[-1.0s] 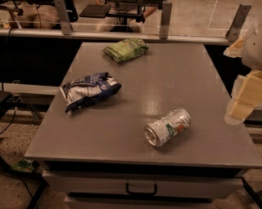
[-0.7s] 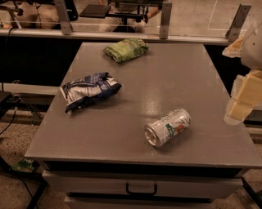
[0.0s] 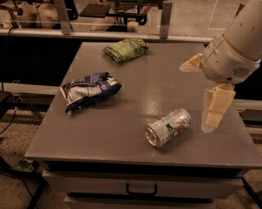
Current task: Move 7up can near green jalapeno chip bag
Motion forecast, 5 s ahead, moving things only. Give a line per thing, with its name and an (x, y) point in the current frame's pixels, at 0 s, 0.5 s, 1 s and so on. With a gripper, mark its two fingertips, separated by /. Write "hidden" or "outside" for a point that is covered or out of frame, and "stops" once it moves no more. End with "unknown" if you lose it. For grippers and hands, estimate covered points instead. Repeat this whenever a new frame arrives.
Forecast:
silver 7up can: (168, 127) (168, 127) (168, 127) (167, 127) (164, 125) (161, 104) (157, 83) (155, 71) (153, 59) (153, 54) (151, 57)
robot gripper with yellow fingers: (180, 69)/(207, 130) (164, 84)/(199, 138) (162, 95)/(195, 138) (162, 103)/(188, 134) (163, 108)/(181, 128) (163, 90)/(176, 107) (162, 73)/(170, 87) (160, 66)/(165, 77) (158, 58)/(160, 67) (157, 54)/(158, 62) (155, 56)/(155, 64)

